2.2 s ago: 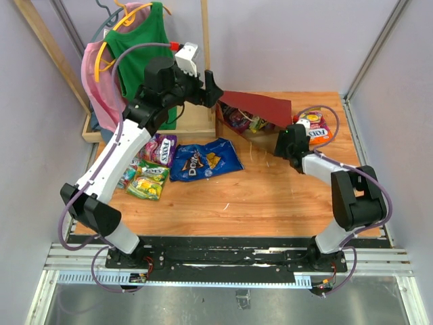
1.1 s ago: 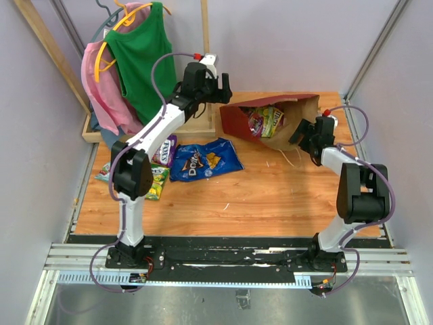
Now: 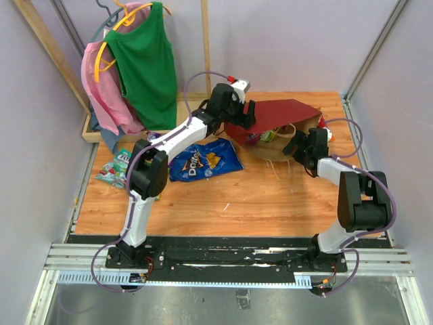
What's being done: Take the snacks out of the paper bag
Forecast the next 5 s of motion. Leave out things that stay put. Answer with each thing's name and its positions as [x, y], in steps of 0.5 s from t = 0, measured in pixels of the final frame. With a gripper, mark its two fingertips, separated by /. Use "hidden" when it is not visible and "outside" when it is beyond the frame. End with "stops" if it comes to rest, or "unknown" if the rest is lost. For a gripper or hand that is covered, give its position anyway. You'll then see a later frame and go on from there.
red paper bag: [273, 127] [274, 128] [273, 127] [272, 127] [271, 127] [271, 127] [272, 133] [267, 129] [262, 120] stops
purple candy packet: [253, 136] [252, 138] [253, 137] [253, 134] [252, 131] [252, 129] [249, 137] [246, 138] [244, 131] stops
robot's left gripper: [240, 114]/[256, 120] [240, 119]/[256, 125] [234, 116]/[252, 120] [224, 98]/[241, 98] [222, 102]/[239, 101] [191, 99]/[209, 97] [190, 98]/[207, 96] [192, 103]/[209, 101] [195, 107]/[211, 105] [208, 111]/[223, 109] [217, 108]/[227, 104]
robot's right gripper: [285, 149]/[303, 160] [281, 151]/[304, 158] [272, 152]/[288, 150] [254, 136]/[270, 132] [247, 136]/[267, 135] [249, 134]/[269, 137] [253, 144]/[269, 153] [252, 134]/[264, 147] [248, 123]/[257, 134] stops

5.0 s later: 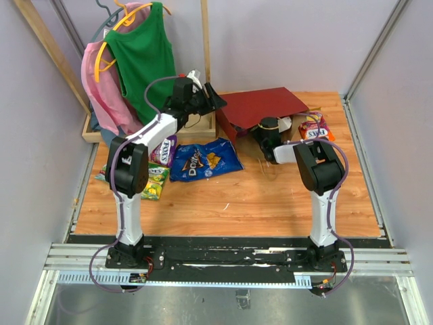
purple candy packet: [244, 131] [244, 131] hidden hidden hidden hidden hidden [251, 139] stops
robot's left gripper: [217, 107]/[227, 103] [218, 112]/[224, 108] [222, 109]/[222, 109] [222, 110]/[222, 110] [222, 110]/[222, 110] [222, 110]/[222, 110] [216, 120]/[226, 113] [221, 115]/[229, 108] [227, 111]/[234, 105] [219, 115]/[228, 109] [223, 113]/[232, 107]
robot's right gripper: [248, 124]/[258, 134] [248, 124]/[258, 134] [248, 124]/[258, 134] [245, 123]/[257, 134] [245, 124]/[249, 127] [247, 132]/[247, 132] [251, 139]/[252, 139] stops

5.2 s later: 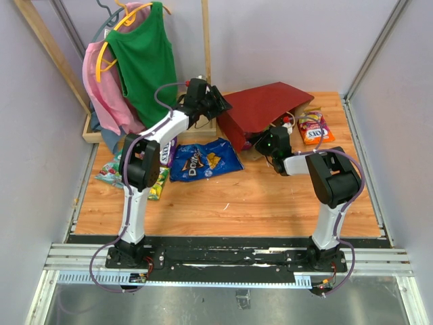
red paper bag: [264, 117] [264, 117] [264, 117] [265, 118] [267, 121] [266, 123] [264, 124] [262, 126] stops
purple candy packet: [251, 139] [251, 139] [251, 139] [253, 144] [258, 150] [264, 162] [274, 161] [284, 160] [301, 161] [315, 163] [329, 164]
robot's left gripper: [223, 113]/[232, 107] [225, 114]/[230, 111] [228, 113]/[228, 113] [229, 115]/[229, 115] [230, 121]/[230, 121] [227, 121]/[227, 121] [224, 120]/[224, 120] [222, 119]/[222, 119] stops
robot's right gripper: [250, 140]/[250, 140] [250, 140]/[250, 140] [250, 140]/[250, 140] [254, 145]/[254, 145] [260, 152]/[260, 152] [269, 170]/[269, 170] [269, 161]/[269, 161] [286, 159]/[287, 159] [315, 170]/[316, 170] [330, 173]/[330, 174] [341, 166]/[341, 166]

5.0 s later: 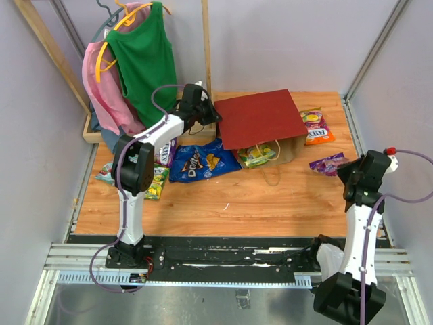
purple candy packet: [329, 164] [328, 175] [333, 175] [337, 164] [333, 143] [331, 141] stops
robot's right gripper: [341, 166]/[342, 167] [334, 195]/[334, 195] [341, 187]/[341, 188] [341, 180]/[341, 181] [340, 155]/[340, 155] [324, 137]/[334, 157] [297, 159]/[314, 173] [276, 168]/[287, 177] [265, 152]/[274, 160] [262, 153]/[265, 157] [267, 155]/[267, 155]

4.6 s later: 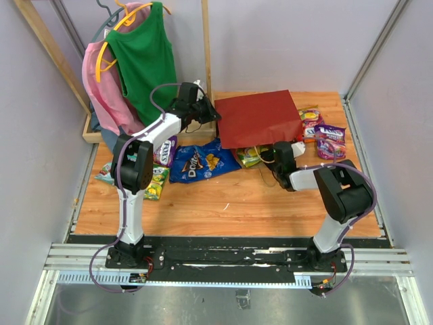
green and yellow candy packet: [254, 153] [258, 159] [272, 171] [291, 180] [314, 184] [316, 186] [317, 182] [320, 179] [339, 178] stops
robot's right gripper: [262, 153]/[264, 155] [269, 158]/[269, 158] [284, 170]/[284, 170] [301, 182]/[301, 182] [329, 185]/[329, 185] [332, 191]/[332, 191] [327, 193]/[327, 193] [335, 192]/[335, 193] [356, 181]/[355, 193] [353, 155]/[359, 179] [279, 165]/[300, 173]

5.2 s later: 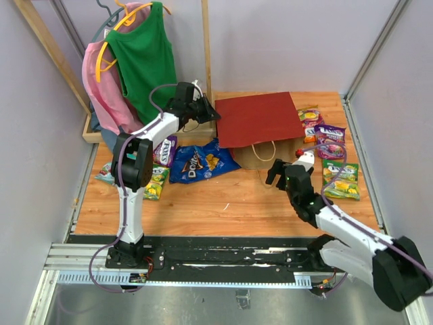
robot's left gripper: [219, 117]/[219, 117] [219, 117]/[219, 117] [218, 118]/[218, 118] [213, 100]/[231, 98] [254, 132]/[265, 149] [258, 136]/[266, 153] [269, 134]/[277, 150] [267, 126]/[271, 132] [268, 131]/[274, 144] [267, 137]/[275, 154] [274, 125]/[283, 141]
robot's right gripper: [270, 170]/[291, 175] [257, 161]/[275, 162] [254, 161]/[274, 158] [261, 164]/[282, 161] [268, 167]/[290, 165] [268, 168]/[291, 167] [267, 171]/[289, 169] [263, 170]/[285, 167] stops

